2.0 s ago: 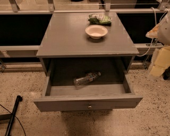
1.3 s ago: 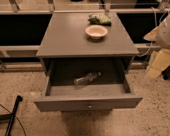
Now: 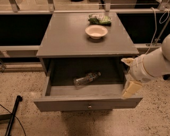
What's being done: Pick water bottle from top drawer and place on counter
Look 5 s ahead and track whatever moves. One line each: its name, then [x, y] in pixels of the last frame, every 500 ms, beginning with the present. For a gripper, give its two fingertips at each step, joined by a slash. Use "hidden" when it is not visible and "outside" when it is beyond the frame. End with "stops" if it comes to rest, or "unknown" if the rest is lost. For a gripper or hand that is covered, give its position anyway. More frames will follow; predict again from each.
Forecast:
robot gripper with yellow fingers: [121, 60]/[123, 98] [120, 58]/[123, 96] [116, 58]/[120, 95] [107, 63]/[115, 98] [105, 62]/[116, 96] [100, 63]/[109, 92] [96, 72]/[101, 86] [95, 79]/[96, 82] [91, 79]/[92, 81] [87, 72]/[90, 85] [84, 71]/[89, 87]

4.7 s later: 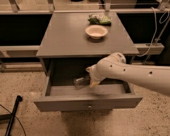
clear plastic water bottle: [87, 79] [87, 79] [86, 80] [86, 80] [86, 80] [86, 79] [87, 79] [90, 75] [90, 65] [89, 53] [88, 46]
robot gripper with yellow fingers: [86, 70]/[91, 87] [84, 71]/[88, 87] [82, 74]/[87, 88] [81, 76]/[86, 89] [81, 76]/[86, 90] [81, 76]/[85, 88] [82, 75]/[85, 87] [87, 69]/[89, 82] [87, 58]/[90, 73] [86, 47]/[90, 61] [82, 42]/[87, 54]

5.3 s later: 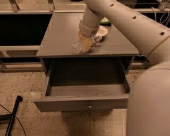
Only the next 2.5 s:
robot gripper with yellow fingers: [79, 41]/[84, 52] [79, 41]/[84, 52] [79, 42]/[84, 53] [77, 38]/[85, 53] [75, 33]/[90, 57] [80, 30]/[96, 56]

